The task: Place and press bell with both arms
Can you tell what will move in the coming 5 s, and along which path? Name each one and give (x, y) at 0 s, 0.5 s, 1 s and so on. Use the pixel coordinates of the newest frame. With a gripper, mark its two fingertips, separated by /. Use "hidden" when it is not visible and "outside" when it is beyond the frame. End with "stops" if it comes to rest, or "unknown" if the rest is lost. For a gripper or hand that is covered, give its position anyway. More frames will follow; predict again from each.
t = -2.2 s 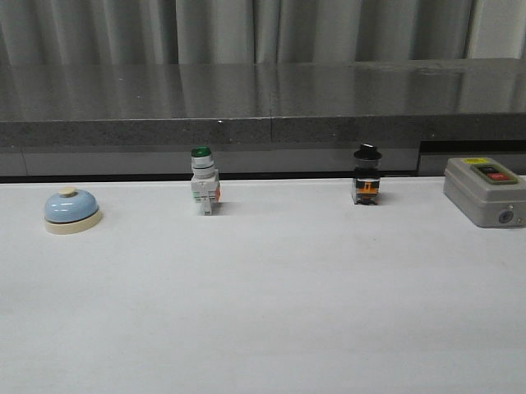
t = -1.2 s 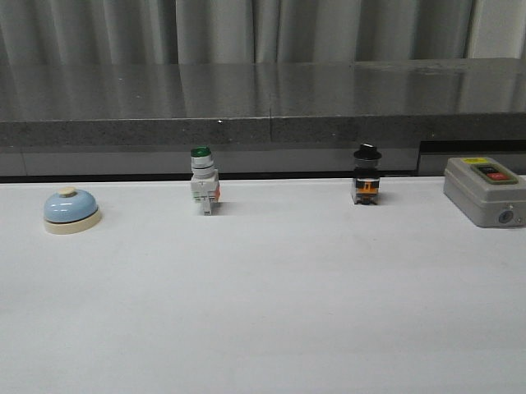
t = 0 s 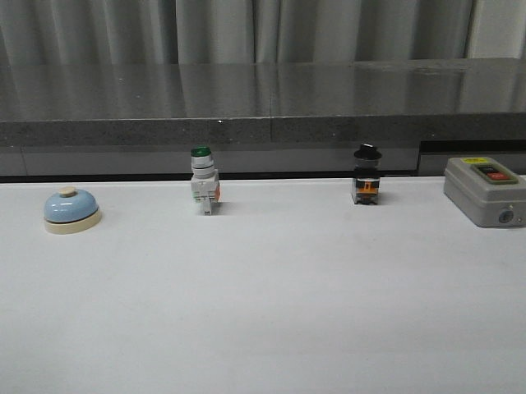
blue bell with cream base: (72, 211) (72, 211) (72, 211) (72, 211) (72, 211) (71, 210) (66, 171) (113, 136) (171, 180) (229, 223) (264, 251)
robot's left gripper: outside outside (15, 134)/(72, 131) (40, 186)/(92, 185) (47, 207)/(97, 206) (54, 219)/(92, 218) (50, 177)/(88, 176) (95, 141)/(134, 142) (197, 176)/(236, 184) (247, 246)/(286, 261) (247, 246)/(296, 264)

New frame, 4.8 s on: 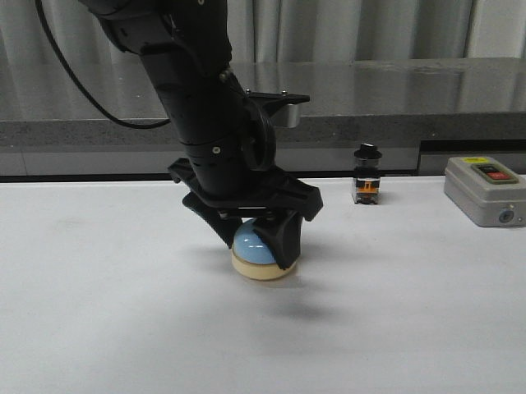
robot's left gripper: (248, 249)/(290, 265) (251, 240)/(299, 257) (275, 143)/(276, 143) (141, 113)/(141, 113) outside outside stops

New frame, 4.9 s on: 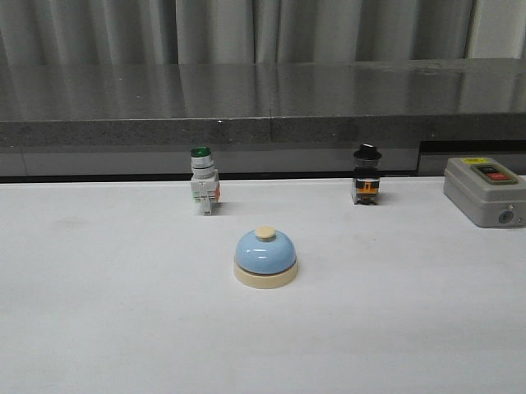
robot's right gripper: outside outside outside outside (374, 115)/(374, 115) (285, 178)/(285, 178) (270, 228)/(270, 228) (266, 206)/(266, 206) (366, 151)/(366, 151) outside outside

